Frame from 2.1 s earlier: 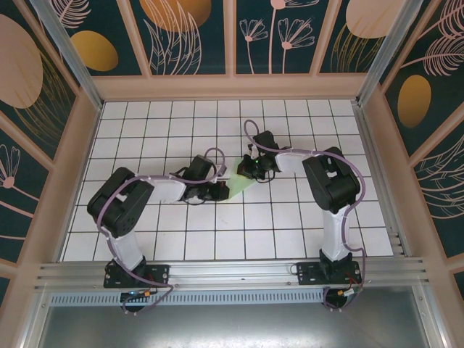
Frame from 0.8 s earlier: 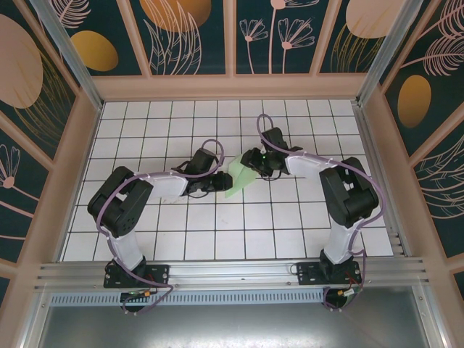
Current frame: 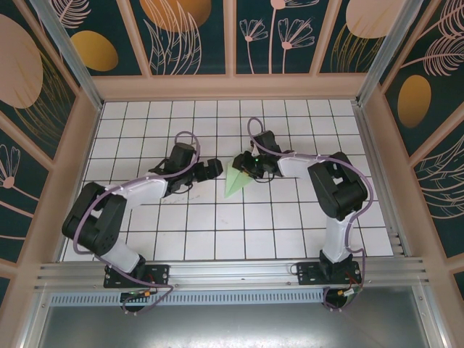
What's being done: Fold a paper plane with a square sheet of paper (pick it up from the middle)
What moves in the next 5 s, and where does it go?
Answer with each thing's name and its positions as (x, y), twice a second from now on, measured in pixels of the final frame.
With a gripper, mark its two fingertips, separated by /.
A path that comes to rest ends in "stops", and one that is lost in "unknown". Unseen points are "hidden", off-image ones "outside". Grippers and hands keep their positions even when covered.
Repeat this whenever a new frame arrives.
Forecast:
light green folded paper: (241, 173) (239, 167) (234, 147) (230, 139) (227, 140) (209, 141) (184, 142) hidden (196, 165) (197, 167) (203, 170)
robot's left gripper: (200, 174)/(220, 168) (194, 171)/(213, 163) (200, 169)/(216, 160) (215, 159)/(223, 150) (219, 153)/(221, 150) (214, 155)/(215, 154) (180, 153)/(182, 152) (188, 170)/(195, 171) (182, 161)/(203, 158) (155, 179)/(174, 165) (158, 176)/(176, 162)
robot's right gripper: (234, 166)/(240, 170) (231, 174)/(234, 176) (232, 152)/(232, 152) (226, 143)/(226, 143) (222, 145)/(222, 145) (232, 142)/(237, 149) (250, 142)/(263, 149) (256, 146)/(270, 154) (233, 158)/(243, 162) (185, 171)/(189, 172) (194, 178)/(198, 178)

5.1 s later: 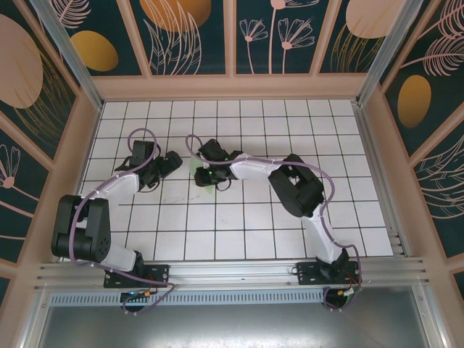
light green folded paper: (204, 170) (218, 174) (221, 175) (222, 175) stops
robot's left gripper: (159, 176)/(177, 162) (168, 173)/(185, 160) (180, 176)/(194, 163) (189, 179)/(202, 167) (199, 183)/(208, 174) (208, 185)/(213, 179) (213, 185)/(217, 180) (216, 185)/(220, 180) (219, 183)/(220, 183) (220, 182)/(220, 182) (220, 180)/(220, 179)
robot's right gripper: (199, 182)/(204, 181) (222, 186)/(227, 183) (218, 175)/(224, 176) (226, 178)/(232, 180) (230, 180)/(235, 183) (232, 179)/(236, 183) (232, 179)/(236, 183) (232, 180)/(236, 183) (229, 176)/(237, 180) (221, 185)/(232, 179) (228, 192)/(236, 184)

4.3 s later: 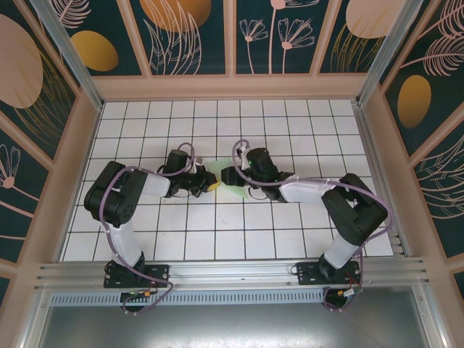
robot's left gripper: (219, 183)/(220, 183) (220, 181)/(220, 181) (220, 180)/(220, 180) (220, 180)/(220, 180) (211, 171)/(214, 166) (203, 169)/(207, 162) (211, 174)/(214, 167) (215, 178)/(219, 172) (218, 181)/(221, 176) (218, 183)/(222, 178) (219, 183)/(222, 179)
robot's right gripper: (223, 173)/(234, 172) (225, 188)/(235, 181) (230, 188)/(237, 182) (230, 185)/(233, 182) (232, 181)/(232, 180) (231, 178)/(232, 178) (228, 180)/(228, 180) (226, 187)/(227, 187) stops

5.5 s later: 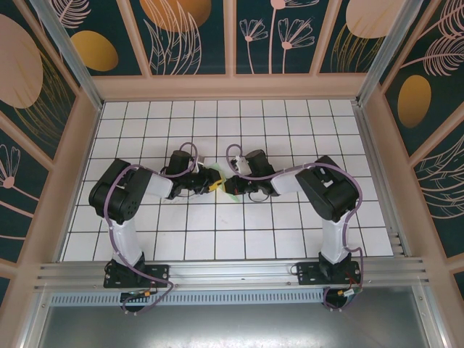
robot's right gripper: (224, 188)/(224, 188) (225, 187)/(228, 187) (227, 189)/(229, 189) (229, 191)/(231, 191) (231, 195)/(233, 194) (232, 195)/(233, 195) (230, 183)/(231, 183) (234, 181)/(242, 181) (223, 190)/(224, 190) (228, 189)/(229, 189) (229, 189)/(230, 189)

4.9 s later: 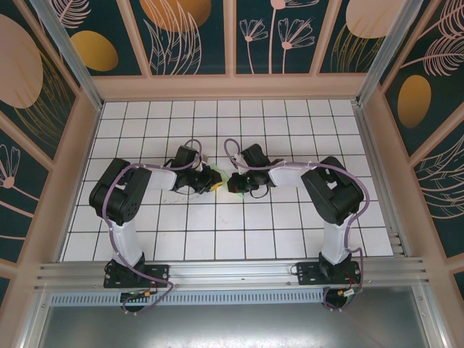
robot's left gripper: (220, 184)/(222, 182) (220, 183)/(223, 180) (216, 180)/(218, 178) (220, 180)/(222, 179) (220, 182)/(220, 181) (219, 182)/(220, 181) (220, 182)/(220, 181) (220, 181)/(220, 181) (217, 172)/(220, 170) (217, 176)/(220, 175) (216, 176)/(219, 175)
robot's right gripper: (229, 189)/(230, 189) (229, 190)/(229, 190) (226, 189)/(227, 189) (226, 189)/(226, 189) (226, 189)/(226, 190) (232, 196)/(232, 197) (238, 200)/(238, 200) (228, 186)/(229, 186) stops

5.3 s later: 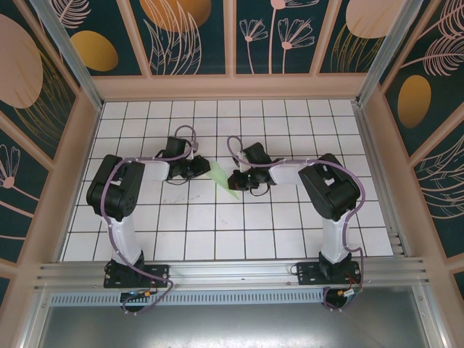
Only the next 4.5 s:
light green folded paper: (220, 178) (220, 178) (220, 176) (220, 176) (220, 177) (221, 176) (221, 176) (221, 175) (231, 179) (241, 182)
robot's left gripper: (206, 169)/(209, 168) (192, 161)/(195, 159) (187, 159)/(194, 155) (206, 174)/(219, 167) (207, 175)/(222, 170) (206, 179)/(217, 174) (210, 180)/(214, 177) (213, 172)/(213, 172) (234, 161)/(235, 160) (232, 179)/(233, 179)
robot's right gripper: (229, 187)/(230, 187) (229, 187)/(229, 187) (225, 173)/(236, 174) (245, 166)/(262, 171) (248, 164)/(266, 170) (248, 165)/(266, 172) (248, 166)/(266, 173) (249, 166)/(267, 172) (252, 157)/(268, 163) (244, 176)/(255, 178)

